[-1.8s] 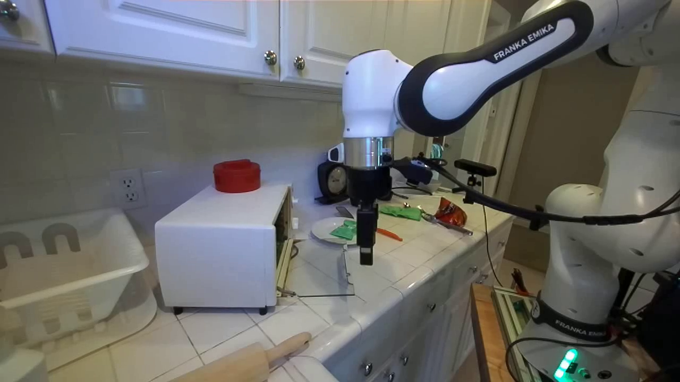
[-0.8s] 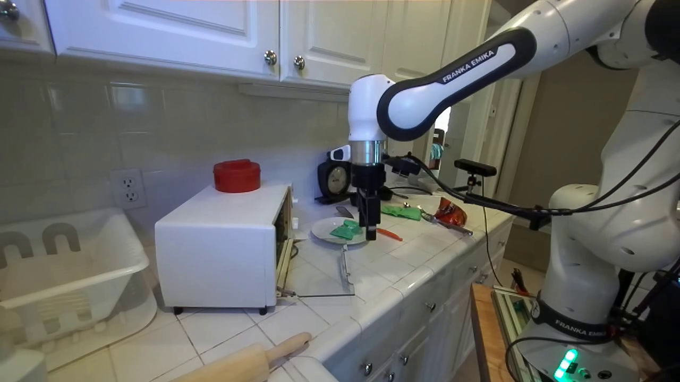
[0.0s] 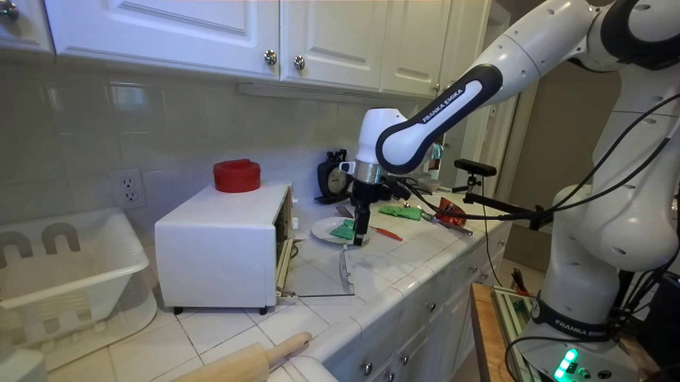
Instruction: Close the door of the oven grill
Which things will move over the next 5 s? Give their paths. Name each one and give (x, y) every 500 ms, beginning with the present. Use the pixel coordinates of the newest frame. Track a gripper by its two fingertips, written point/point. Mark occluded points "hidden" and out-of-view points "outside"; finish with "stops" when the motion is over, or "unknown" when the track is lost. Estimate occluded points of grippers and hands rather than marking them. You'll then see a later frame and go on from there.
glass toaster oven door: (320, 268) (320, 268) (320, 268) (320, 268) (320, 268) (320, 268) (320, 268) (320, 268) (319, 265) (317, 258) (315, 252)
gripper: (357, 231)/(357, 244) (355, 231)/(354, 245) (354, 233)/(355, 247) (353, 243)/(353, 249) (353, 248)/(353, 248) (353, 250)/(353, 251) (351, 249)/(351, 250) (349, 248)/(349, 249) (348, 246)/(348, 247) (345, 236)/(345, 236) (338, 228)/(338, 228)

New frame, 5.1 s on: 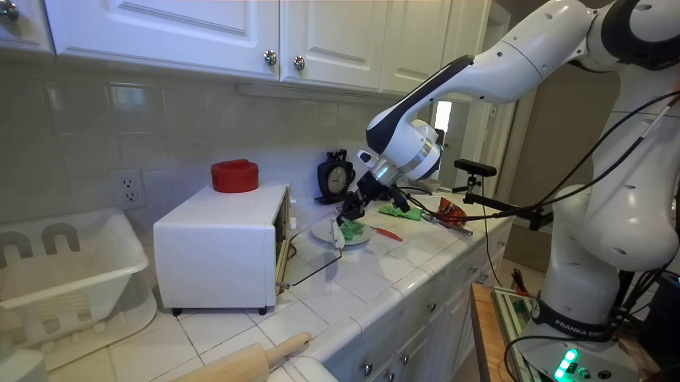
glass toaster oven door: (314, 250) (307, 244) (299, 239) (292, 236) (289, 236) (285, 236) stops
gripper: (337, 224)/(337, 225) (329, 214)/(329, 215) (320, 205)/(320, 205) (312, 200)/(312, 200) (305, 200)/(305, 200) (313, 206)/(313, 206) (321, 217)/(321, 217) (358, 255)/(358, 257) (363, 252)/(361, 264) (365, 249)/(362, 266) (368, 245)/(365, 260)

